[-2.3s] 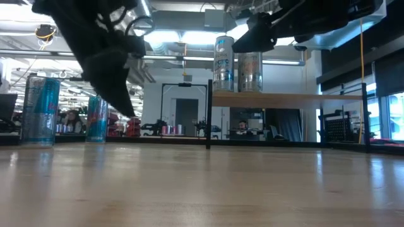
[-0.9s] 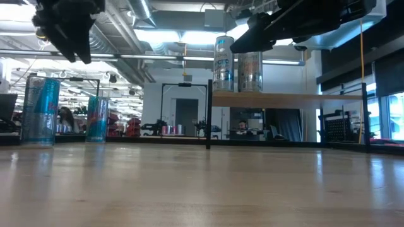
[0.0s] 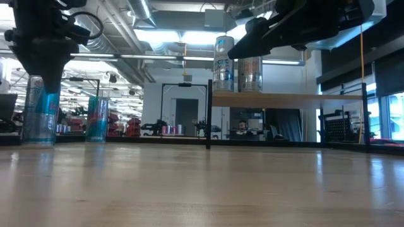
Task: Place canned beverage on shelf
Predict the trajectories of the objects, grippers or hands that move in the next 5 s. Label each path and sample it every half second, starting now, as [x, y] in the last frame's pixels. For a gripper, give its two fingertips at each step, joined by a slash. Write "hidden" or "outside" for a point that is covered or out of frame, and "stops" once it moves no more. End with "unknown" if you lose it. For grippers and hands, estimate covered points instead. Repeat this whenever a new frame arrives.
blue and silver Red Bull can: [42, 111] [50, 109] [67, 95] [120, 91] [155, 97] [161, 94] [160, 99] stops
robot's left gripper: [38, 83]/[54, 92] [47, 86]/[55, 91] [69, 70]/[71, 69] [127, 59]/[122, 51] [171, 69]/[160, 59] [179, 61]/[161, 45] [171, 7]/outside [130, 39]/[118, 30] [101, 87]/[85, 84] [111, 98]/[92, 90] [117, 104]/[101, 94]
robot's right gripper: [259, 45]/[231, 57] [259, 45]/[231, 57] [260, 48]/[231, 58] [282, 66]/[244, 74] [317, 81]/[265, 90] [316, 85]/[265, 94] [313, 81]/[263, 92] [311, 78]/[264, 93] [291, 53]/[249, 73] [275, 42]/[236, 65] [256, 42]/[221, 64]

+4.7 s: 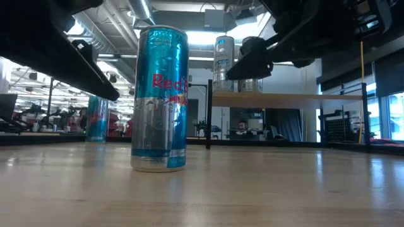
blue and silver Red Bull can: [160, 99] [160, 99] [160, 99] [158, 99] [152, 102] [151, 103] [151, 103] [155, 102] [183, 85] [239, 34] [261, 35]
robot's left gripper: [118, 99]/[102, 90] [115, 108]/[98, 99] [113, 118]/[94, 111] [127, 134]/[119, 133] [126, 133]/[117, 132] [126, 133]/[117, 132] [127, 133]/[118, 132] [127, 133]/[118, 132] [126, 133]/[117, 132] [126, 132]/[117, 131] [129, 131]/[122, 129]
robot's right gripper: [268, 58]/[230, 77] [244, 47]/[210, 67] [230, 37]/[200, 59] [181, 55]/[171, 71] [158, 66]/[159, 74] [160, 72]/[161, 75] [159, 67]/[160, 74] [135, 64]/[141, 74] [161, 54]/[162, 57] [234, 5]/[233, 12] outside

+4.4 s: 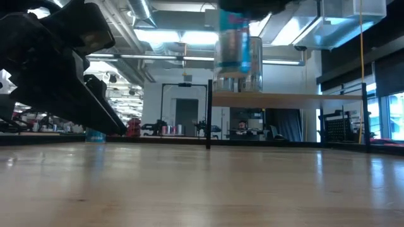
blue and silver Red Bull can: [234, 33] [257, 35] [279, 37] [281, 51] [270, 75] stops
robot's left gripper: [126, 133]/[116, 132] [128, 131]/[121, 130] [133, 130]/[128, 130] [134, 131]/[129, 131] [134, 131]/[129, 131] [133, 131]/[127, 131] [133, 131]/[127, 131] [167, 104]/[166, 99] [175, 59]/[179, 56] [129, 39]/[141, 37] [105, 69]/[120, 71]
robot's right gripper: [220, 6]/[218, 14] outside [282, 13]/[285, 16] [270, 42]/[274, 45] [258, 63]/[262, 65] [257, 64]/[262, 68] [266, 37]/[272, 42] outside/[267, 7] outside/[290, 9] [298, 0]/[275, 18] [296, 1]/[272, 18]

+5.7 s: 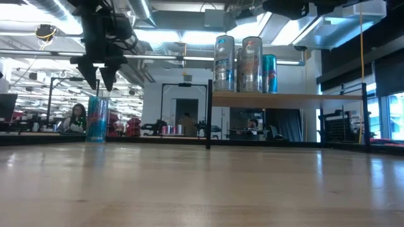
blue and silver Red Bull can: [97, 120] [97, 120] [104, 119] [126, 111] [156, 92] [164, 102] [170, 103] [173, 107] [171, 110] [170, 112] [169, 113]
robot's left gripper: [96, 90]/[109, 91] [94, 102]/[107, 105] [98, 104]/[104, 106] [122, 95]/[127, 97] [156, 73]/[160, 71] [165, 81]/[165, 78] [168, 83]/[169, 78] [173, 86]/[172, 79] [169, 75]/[167, 66] [131, 76]/[128, 73] [131, 99]/[125, 91]
robot's right gripper: outside/[264, 7] outside/[264, 8] outside/[262, 10] outside/[262, 4] outside/[261, 2] outside/[261, 4] outside/[262, 6] outside/[262, 5] outside/[262, 6] outside/[257, 10] [211, 26]/[210, 37]

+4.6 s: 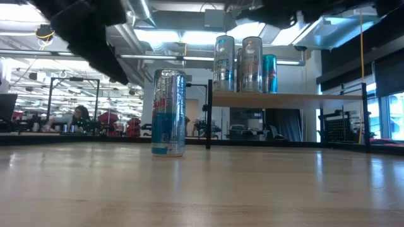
blue and silver Red Bull can: [169, 113] [169, 113] [169, 113] [169, 113] [181, 99] [210, 71] [240, 55] [270, 38] [285, 47] [281, 62] [277, 68]
robot's left gripper: [128, 83]/[125, 79] [130, 100]/[125, 92] [130, 100]/[124, 92] [130, 100]/[124, 92] [130, 100]/[124, 92] [129, 101]/[123, 93] [117, 115]/[104, 107] [110, 132]/[98, 127] [112, 130]/[101, 125] stops
robot's right gripper: [262, 2]/[250, 17] [197, 40]/[200, 49] [164, 65]/[173, 75] [162, 76]/[171, 85] [160, 85]/[165, 88] [215, 29]/[210, 36] [263, 2]/[254, 11] outside/[270, 6] [278, 31]/[276, 33] [273, 45]/[271, 49] [271, 52]/[269, 56]

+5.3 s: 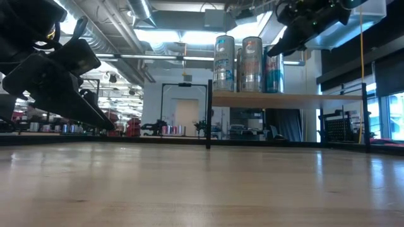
robot's right gripper: [268, 55]/[266, 58] [268, 57]/[266, 60] [268, 55]/[267, 61] [268, 46]/[268, 55] [279, 36]/[283, 48] [273, 51]/[279, 59] [268, 57]/[278, 62] [266, 63]/[272, 65] [270, 52]/[270, 55] [269, 61]/[267, 65] [269, 59]/[267, 66]

